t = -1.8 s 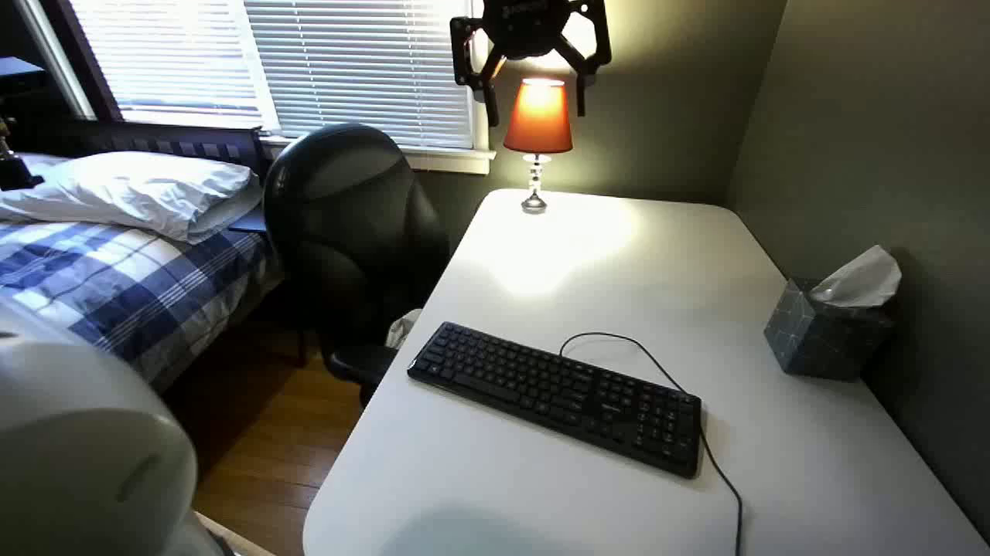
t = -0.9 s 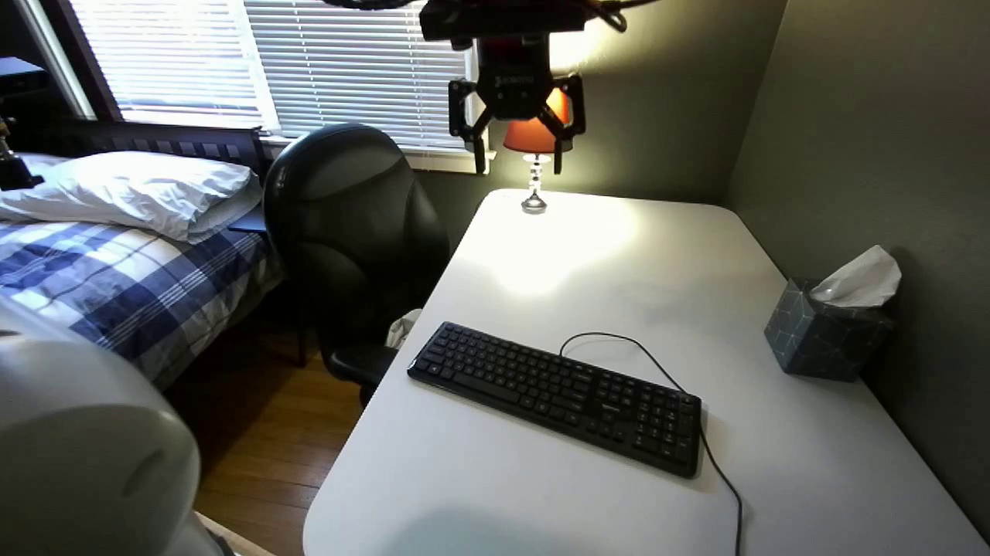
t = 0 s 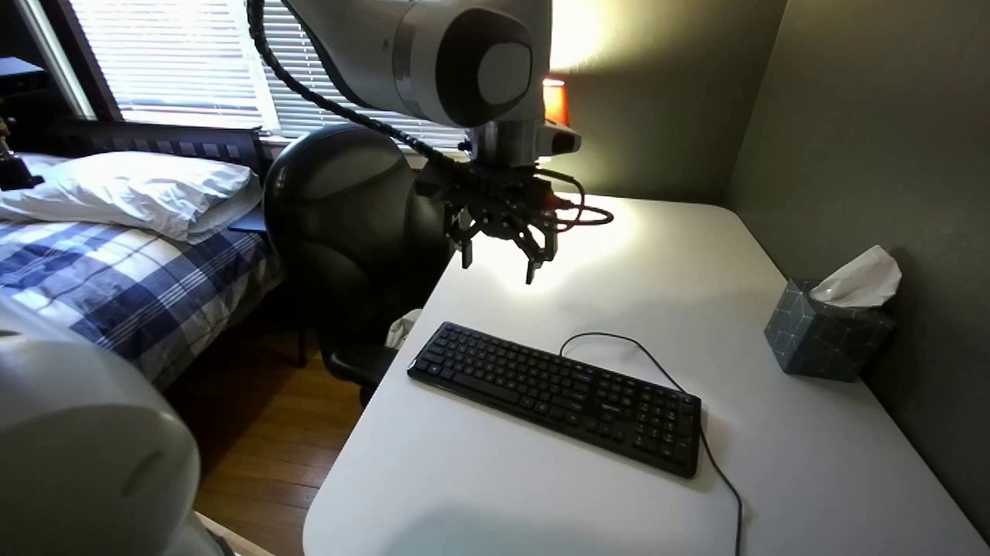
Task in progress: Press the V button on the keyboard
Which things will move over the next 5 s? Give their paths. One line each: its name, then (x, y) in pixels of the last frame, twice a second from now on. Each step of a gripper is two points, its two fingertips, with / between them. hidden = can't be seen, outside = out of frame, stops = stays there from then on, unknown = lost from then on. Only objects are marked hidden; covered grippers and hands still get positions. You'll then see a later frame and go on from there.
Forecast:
gripper: (528, 280)/(470, 267) (528, 287)/(470, 274) (504, 314)/(445, 298) (493, 340)/(449, 327) (475, 352)/(463, 349) (472, 359)/(471, 359) (472, 369)/(471, 368) (472, 373)/(472, 373) stops

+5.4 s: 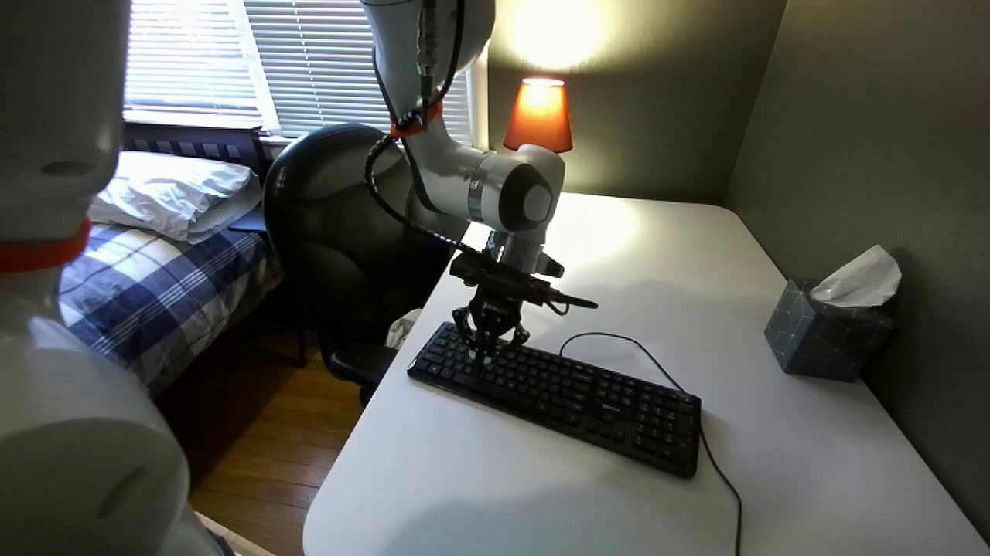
gripper: (477, 375)/(477, 375) (477, 374)/(477, 374) (477, 373)/(476, 373) (478, 373)/(477, 373) (477, 375)/(477, 375) (477, 375)/(477, 375) (478, 374)/(478, 374) (479, 374)/(478, 374) (479, 374)/(479, 374) (479, 369)/(479, 369) (494, 362)/(471, 353)

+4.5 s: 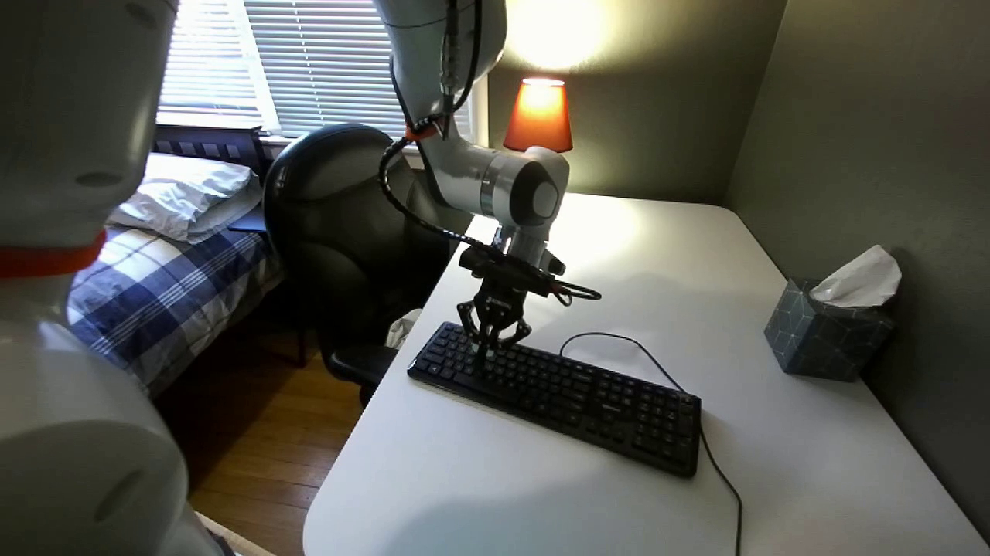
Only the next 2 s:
gripper: (480, 369)/(479, 368) (496, 361)/(470, 352) (506, 349)/(456, 333) (500, 336)/(450, 319) (500, 317)/(449, 302)

